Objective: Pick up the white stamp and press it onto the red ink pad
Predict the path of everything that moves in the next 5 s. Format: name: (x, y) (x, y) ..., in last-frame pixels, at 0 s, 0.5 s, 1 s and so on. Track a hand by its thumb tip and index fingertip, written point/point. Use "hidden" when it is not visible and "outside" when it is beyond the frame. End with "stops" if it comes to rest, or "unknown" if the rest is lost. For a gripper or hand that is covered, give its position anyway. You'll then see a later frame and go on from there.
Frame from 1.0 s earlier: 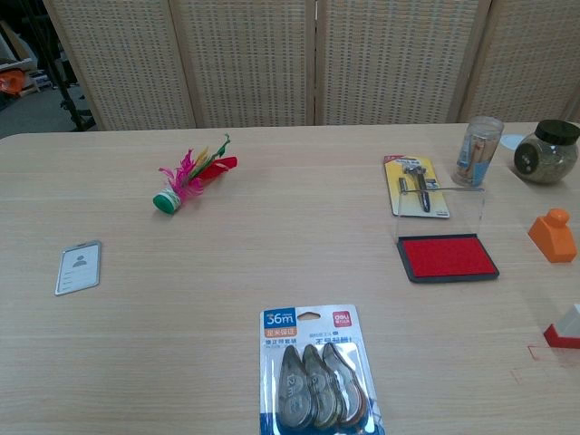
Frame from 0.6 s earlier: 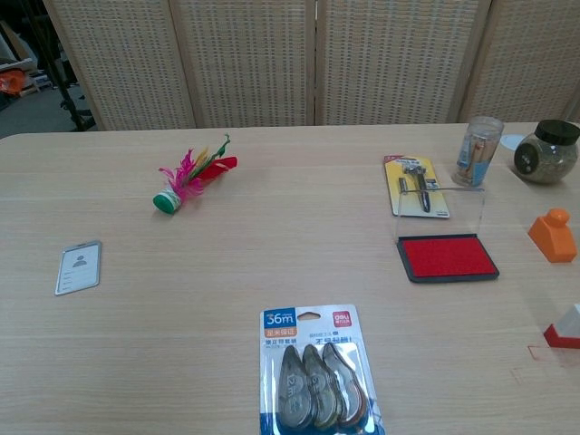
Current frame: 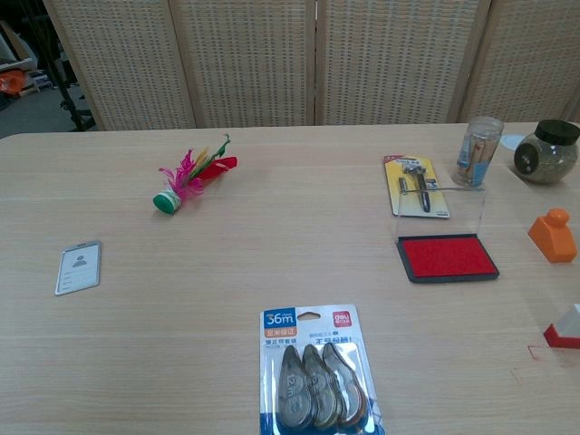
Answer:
white stamp with red base: (568, 327) (568, 327) (568, 327) (568, 327) (568, 327) (568, 327) (566, 321) (560, 297) (527, 240) (488, 211) (465, 228)
five-fingered robot hand: outside (578, 265)/(558, 241) (578, 303)/(575, 282) (578, 310)/(572, 289) (578, 314)/(569, 295) (578, 316)/(572, 300) (578, 311)/(572, 299) (577, 289)/(567, 276) (543, 233)/(533, 219) (499, 202)/(491, 189) (471, 219)/(464, 208)

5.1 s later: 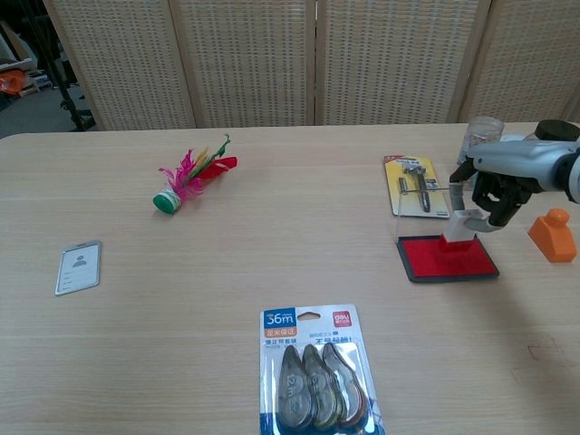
white stamp with red base: (460, 231) (452, 238) (448, 245) (447, 247) (447, 247) (448, 244) (461, 227) (500, 231) (533, 273) (534, 285) (533, 287)
five-fingered robot hand: (466, 223)/(459, 211) (456, 230)/(450, 218) (451, 238)/(445, 226) (449, 240)/(443, 228) (448, 242)/(442, 230) (448, 241)/(443, 227) (464, 224)/(458, 209) (507, 228)/(499, 213) (540, 270)/(530, 256) (542, 283)/(531, 269) (544, 283)/(530, 271)

